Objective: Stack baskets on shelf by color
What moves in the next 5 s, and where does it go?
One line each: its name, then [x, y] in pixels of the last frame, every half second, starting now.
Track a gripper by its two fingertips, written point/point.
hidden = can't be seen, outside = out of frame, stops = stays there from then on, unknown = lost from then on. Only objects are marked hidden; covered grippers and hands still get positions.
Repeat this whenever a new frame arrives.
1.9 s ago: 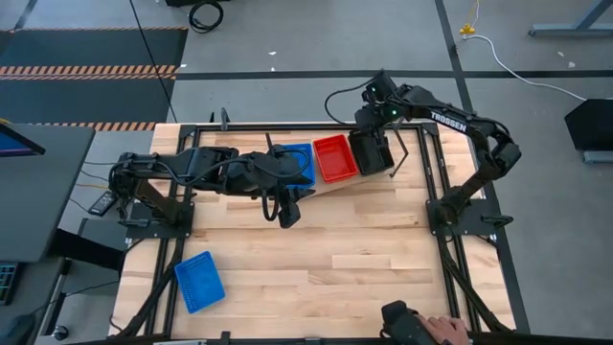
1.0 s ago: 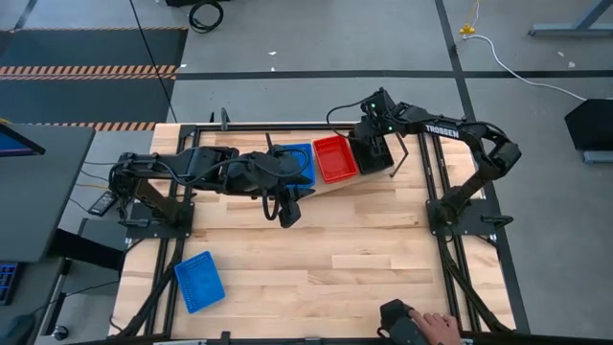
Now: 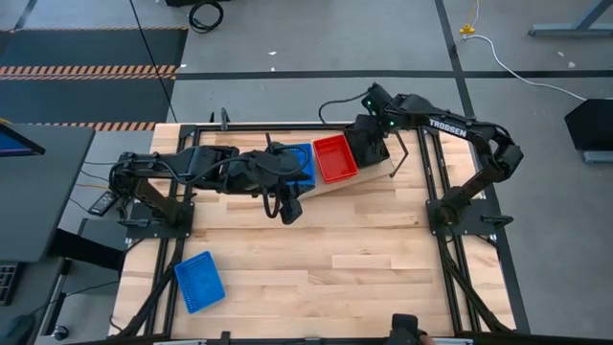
blue plastic basket: [199, 282] [199, 282] [199, 282] [199, 282] [199, 282] [199, 282] [199, 282] [202, 276] [231, 245] [275, 144] [300, 143]
robot's left gripper: [311, 177]/[314, 186] [311, 182]/[314, 190] [311, 183]/[314, 191] [289, 194]/[292, 202] [241, 243]/[243, 252] [218, 287]/[227, 303] [194, 299]/[202, 315] [204, 296]/[208, 304] [242, 271]/[242, 272] [284, 174]/[284, 174] [302, 164]/[302, 164]
robot's right gripper: [362, 143]/[363, 135] [362, 157]/[363, 150] [363, 161]/[364, 154] [369, 147]/[371, 140] [367, 149]/[370, 142] [373, 168]/[375, 158] [377, 174]/[380, 162] [376, 170]/[381, 160] [374, 170]/[378, 159] [369, 166]/[373, 156] [369, 162]/[376, 153]

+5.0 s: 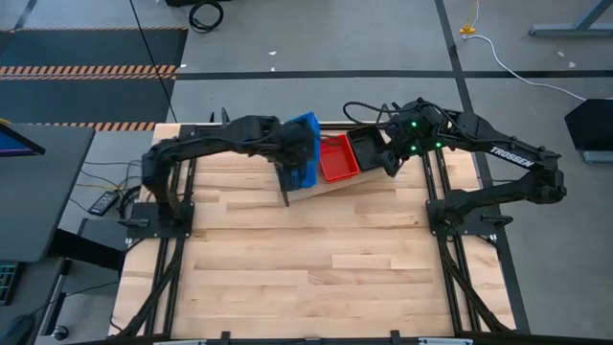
blue plastic basket: [300, 143] [302, 158] [300, 159] [299, 159] [298, 159] [297, 160] [297, 159] [295, 157] [295, 156] [295, 158] [295, 163]
robot's left gripper: [302, 164]/[302, 164] [299, 179]/[299, 179] [301, 177]/[301, 177] [300, 177]/[300, 178] [298, 180]/[299, 183] [299, 182]/[300, 190] [299, 179]/[301, 192] [299, 186]/[299, 196] [298, 170]/[299, 180] [295, 175]/[298, 188] [297, 185]/[299, 191]

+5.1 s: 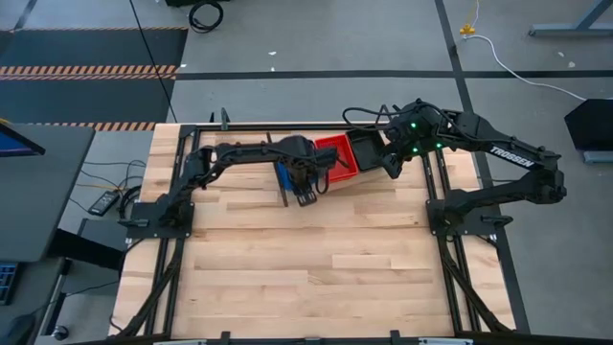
robot's left gripper: [298, 187]/[300, 192] [300, 188]/[301, 191] [296, 187]/[297, 192] [330, 182]/[331, 188] [337, 178]/[340, 189] [342, 172]/[343, 184] [339, 174]/[340, 185] [338, 173]/[340, 180] stops
robot's right gripper: [372, 163]/[379, 153] [372, 163]/[379, 153] [372, 163]/[379, 153] [382, 168]/[388, 158] [393, 168]/[401, 159] stops

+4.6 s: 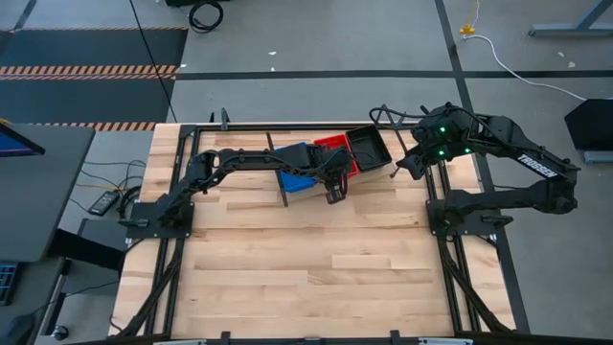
robot's left gripper: [338, 176]/[339, 178] [337, 177]/[338, 179] [335, 175]/[336, 177] [341, 168]/[343, 174] [348, 158]/[350, 163] [325, 137]/[325, 137] [305, 142]/[305, 142] [266, 162]/[266, 162] [256, 172]/[256, 172] [257, 174]/[257, 175] [251, 173]/[251, 173]
robot's right gripper: [395, 165]/[403, 156] [395, 165]/[403, 156] [395, 165]/[403, 157] [394, 163]/[401, 154] [397, 160]/[405, 151] [402, 151]/[407, 143] [419, 149]/[419, 149] [411, 159]/[411, 158] [426, 140]/[426, 140] [428, 148]/[428, 148] [407, 162]/[407, 161]

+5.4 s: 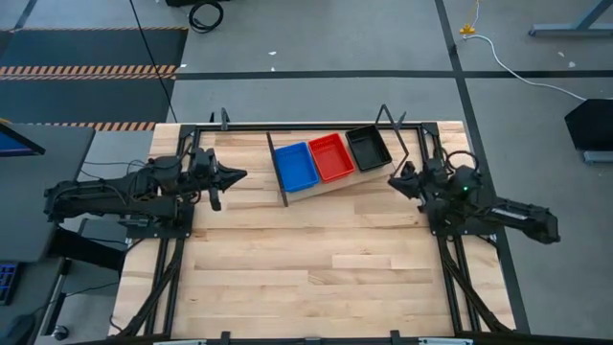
robot's left gripper: [247, 173]/[247, 173] [248, 177]/[248, 177] [243, 184]/[243, 184] [233, 188]/[233, 188] [238, 197]/[238, 197] [238, 189]/[238, 189] stops
robot's right gripper: [389, 180]/[389, 180] [381, 192]/[381, 192] stops

